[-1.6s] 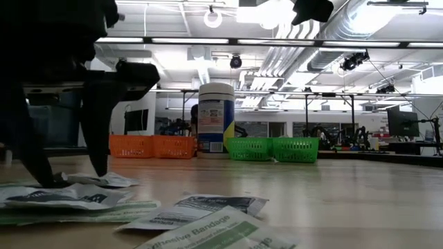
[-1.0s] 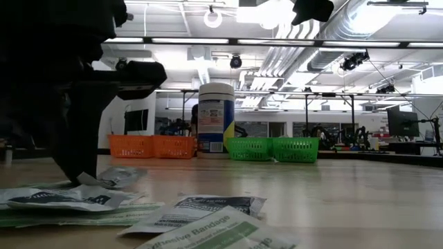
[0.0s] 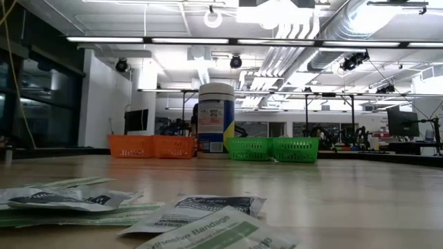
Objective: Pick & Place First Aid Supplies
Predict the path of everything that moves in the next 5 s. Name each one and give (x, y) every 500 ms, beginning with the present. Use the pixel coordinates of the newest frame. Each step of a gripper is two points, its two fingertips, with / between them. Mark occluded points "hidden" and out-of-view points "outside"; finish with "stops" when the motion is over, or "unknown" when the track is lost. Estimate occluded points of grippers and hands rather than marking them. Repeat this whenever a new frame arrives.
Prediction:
white sachet with dark print: hidden hidden hidden hidden hidden hidden (280, 48) (264, 91) (258, 115) hidden hidden
robot's right gripper: outside outside outside outside outside outside (281, 50)/(281, 50) (262, 93)/(262, 93) (256, 116)/(256, 116) (255, 119)/(258, 121) (262, 95)/(266, 100)

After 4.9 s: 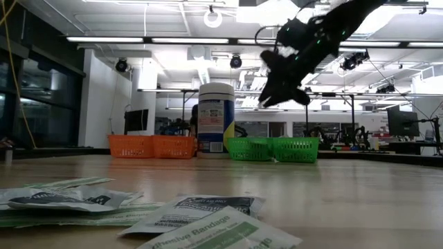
robot's left gripper: outside (43, 22)/outside outside outside outside outside outside outside outside (164, 7)/(164, 7) outside
robot's right gripper: (258, 103)/(262, 107) (285, 57)/(287, 63) (299, 35)/(299, 43) (301, 33)/(300, 41) (302, 33)/(302, 42) (302, 34)/(302, 42) (302, 34)/(302, 42) (302, 34)/(302, 42) (295, 1)/(295, 15) outside outside/(234, 4)

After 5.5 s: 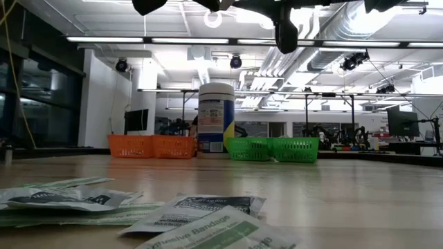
small white sachet: (226, 2) (227, 2) (228, 2) (235, 12) (258, 59) (269, 99) (262, 116) (258, 117) hidden hidden hidden
robot's left gripper: outside outside outside outside outside/(162, 5) (131, 16)/(129, 20) (136, 2)/outside (132, 12)/(126, 0) (93, 34)/(75, 21) (82, 83)/(45, 76) (109, 124)/(60, 129)
robot's right gripper: outside/(231, 3) outside outside (230, 2)/(230, 3) (261, 54)/(261, 54) (267, 94)/(267, 94) (257, 116)/(257, 116) (256, 114)/(258, 117) (265, 80)/(268, 87) (293, 52)/(294, 60) (296, 52)/(298, 61)

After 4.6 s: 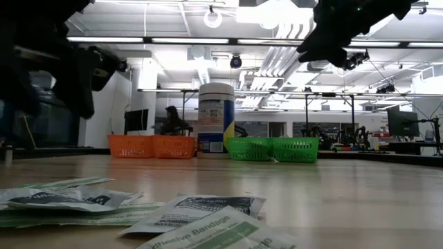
small green and white wrapped bandage: (68, 184) (71, 184) (75, 182) (84, 178) (124, 135) (184, 63) (208, 21) (214, 22) (216, 25) (218, 28) (217, 33)
robot's left gripper: (89, 91)/(41, 85) (104, 138)/(61, 142) (99, 181)/(67, 188) (87, 191)/(73, 195) (100, 168)/(100, 168) (182, 55)/(182, 55) (203, 13)/(203, 13) (210, 15)/(210, 15) (211, 14)/(211, 14) (212, 14)/(212, 14) (214, 11)/(216, 11)
robot's right gripper: (296, 53)/(298, 61) (296, 52)/(298, 61) (297, 49)/(298, 59) (300, 45)/(301, 56) (305, 36)/(305, 49) (267, 19)/(267, 35) (226, 5)/(230, 23) (217, 5)/(222, 23) (215, 14)/(220, 31) (216, 26)/(217, 29) (215, 26)/(215, 27)

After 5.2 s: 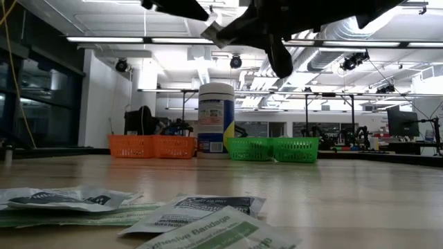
small green and white wrapped bandage: (217, 35) (271, 58) (307, 86) (300, 115) (297, 131) (297, 135) hidden hidden hidden hidden hidden
long green and white wrapped bandage: (87, 195) (87, 195) (87, 195) (87, 195) (87, 195) (87, 195) (87, 195) (87, 195) (87, 195) (94, 190) (107, 181)
robot's left gripper: (204, 3)/(209, 3) (168, 3)/outside (165, 7)/(168, 2) (169, 9)/(172, 4) (170, 14)/(174, 8) (170, 15)/(173, 9) (166, 14)/(162, 1) (132, 51)/(109, 34) (62, 124)/outside (59, 196)/(4, 208) (51, 208)/(44, 211)
robot's right gripper: (217, 36)/(217, 36) (270, 61)/(270, 61) (310, 86)/(310, 86) (300, 117)/(300, 117) (300, 134)/(300, 134) (297, 132)/(301, 134) (298, 100)/(304, 105) (315, 69)/(320, 77) (325, 58)/(328, 66) stops

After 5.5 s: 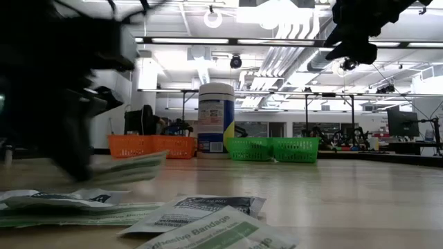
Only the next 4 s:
long green and white wrapped bandage: (119, 172) (187, 119) (216, 69) (225, 57) (225, 56) (225, 55) (242, 74) (296, 95) (305, 109)
robot's left gripper: (84, 172)/(84, 172) (165, 114)/(165, 114) (198, 67)/(198, 67) (207, 51)/(207, 51) (207, 52)/(207, 52) (207, 52)/(207, 52) (200, 35)/(203, 31) (172, 22)/(174, 17) (170, 19)/(172, 14)
robot's right gripper: (324, 48)/(326, 59) (302, 32)/(303, 45) (274, 31)/(275, 47) (240, 35)/(242, 53) (236, 35)/(237, 45) (237, 39)/(237, 39) (247, 63)/(247, 63) (306, 81)/(306, 81) (306, 107)/(306, 107)

